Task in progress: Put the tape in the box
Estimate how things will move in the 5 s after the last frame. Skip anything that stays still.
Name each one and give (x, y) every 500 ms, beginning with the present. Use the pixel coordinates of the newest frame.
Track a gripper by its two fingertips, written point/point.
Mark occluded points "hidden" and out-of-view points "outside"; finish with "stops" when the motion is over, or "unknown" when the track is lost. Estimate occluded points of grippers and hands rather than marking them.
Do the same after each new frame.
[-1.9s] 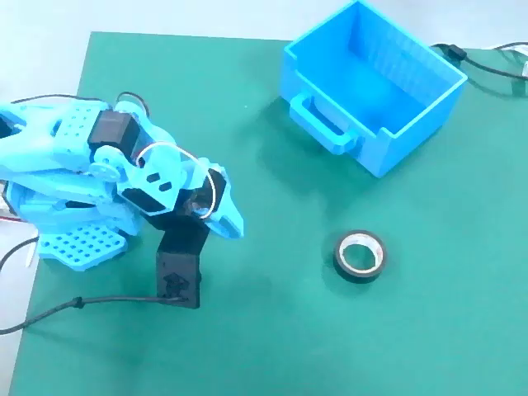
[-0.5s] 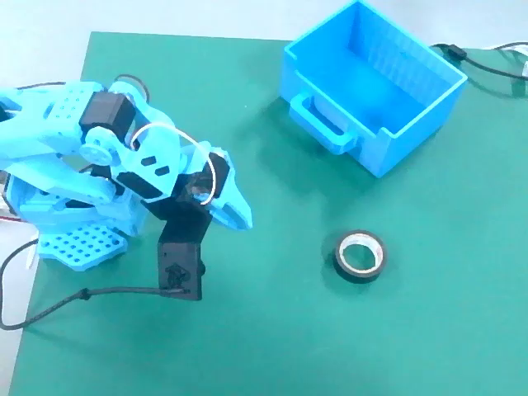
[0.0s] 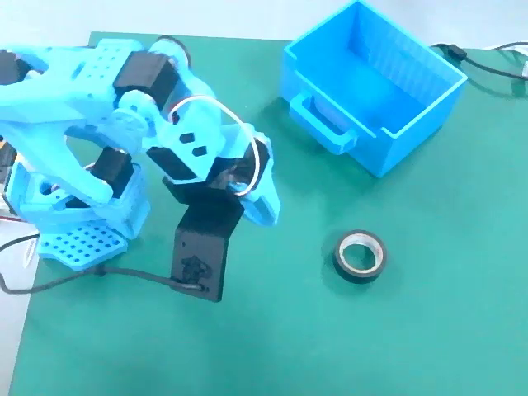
black tape roll: (360, 257) (360, 257) (360, 257) (360, 257) (360, 257) (360, 257) (359, 257) (353, 259) (347, 259) (348, 261) (385, 221)
gripper: (268, 225)/(268, 225) (278, 231)/(282, 232) (293, 237)/(318, 241) (312, 232)/(345, 235) (309, 237)/(339, 241) (317, 247)/(346, 250) (313, 255)/(341, 258) (313, 257)/(317, 258) (313, 258)/(315, 258) (315, 260)/(317, 261) (349, 228)/(352, 228)

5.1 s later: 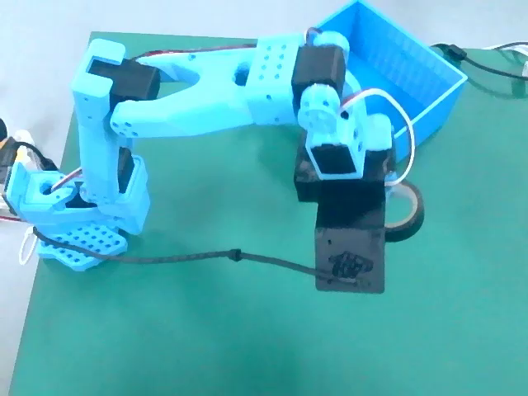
black tape roll: (394, 211) (393, 86) (384, 47) (383, 45) (378, 44) (380, 56) (371, 86) (367, 98) stops
gripper: (359, 214)/(361, 214) (366, 101)/(368, 99) (355, 53)/(357, 52) (366, 65)/(368, 64) (362, 65)/(363, 63) (363, 67)/(365, 65) (362, 65)/(388, 47) (366, 75)/(394, 58) (372, 81)/(406, 64) (317, 93)/(352, 76) (271, 154)/(300, 142)

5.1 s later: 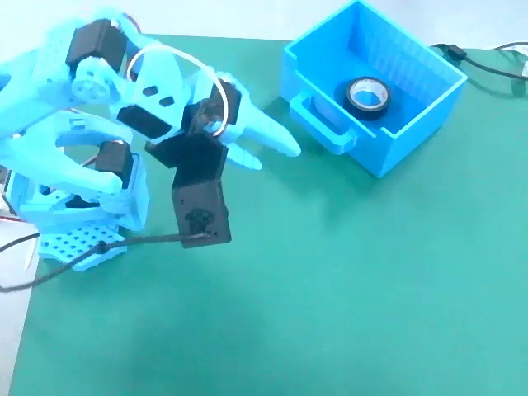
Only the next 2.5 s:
gripper: (265, 167)/(293, 156) (254, 209)/(275, 203) (245, 225)/(248, 224) (244, 231)/(246, 231) stops

